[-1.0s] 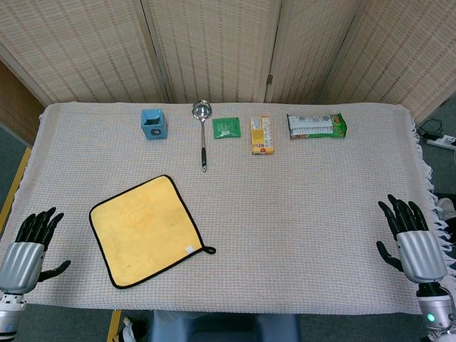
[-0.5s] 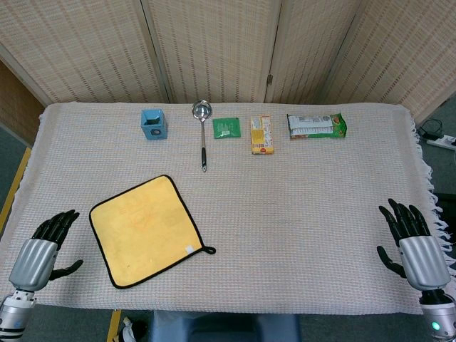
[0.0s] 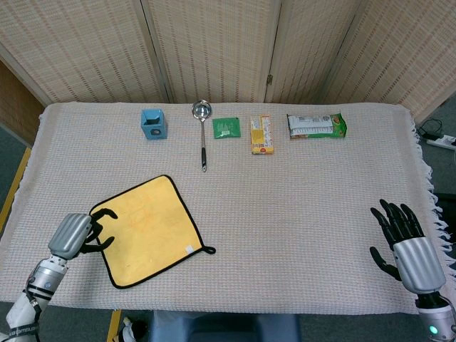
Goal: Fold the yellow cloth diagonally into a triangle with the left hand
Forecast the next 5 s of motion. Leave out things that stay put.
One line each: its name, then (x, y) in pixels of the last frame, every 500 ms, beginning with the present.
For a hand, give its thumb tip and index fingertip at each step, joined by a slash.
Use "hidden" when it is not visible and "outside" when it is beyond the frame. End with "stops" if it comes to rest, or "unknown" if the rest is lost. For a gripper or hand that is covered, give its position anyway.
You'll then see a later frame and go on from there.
yellow cloth with dark backing: (145, 232) (145, 232) (145, 232) (145, 232) (145, 232) (145, 232) (145, 232) (145, 234) (144, 241) (139, 248) (137, 251)
left robot hand: (113, 237)/(117, 217) (143, 208)/(148, 192) (151, 187)/(156, 177) (156, 182)/(162, 174) (160, 184)/(164, 171) (161, 185)/(164, 176) (162, 185)/(161, 179) (156, 190)/(156, 184) (141, 220)/(141, 214) (119, 256)/(119, 250) (122, 272)/(122, 265)
right robot hand: (371, 247)/(371, 208) (373, 243)/(375, 203) (380, 240)/(383, 200) (387, 241)/(391, 200) (390, 239)/(395, 198) (392, 239)/(398, 198) (391, 240)/(396, 199) (386, 244)/(389, 202) (376, 250)/(377, 209) (371, 257)/(369, 216) (370, 260)/(368, 219)

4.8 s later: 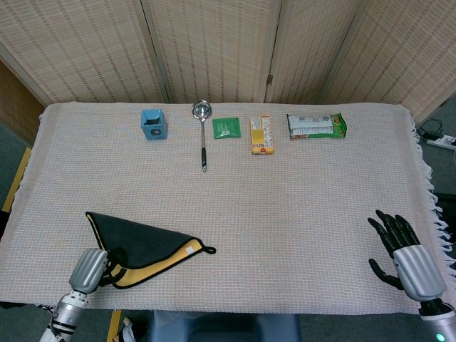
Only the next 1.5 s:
left robot hand: (125, 269)/(125, 262) (119, 276)/(119, 269) (115, 280)/(119, 261) (103, 276)/(108, 248)

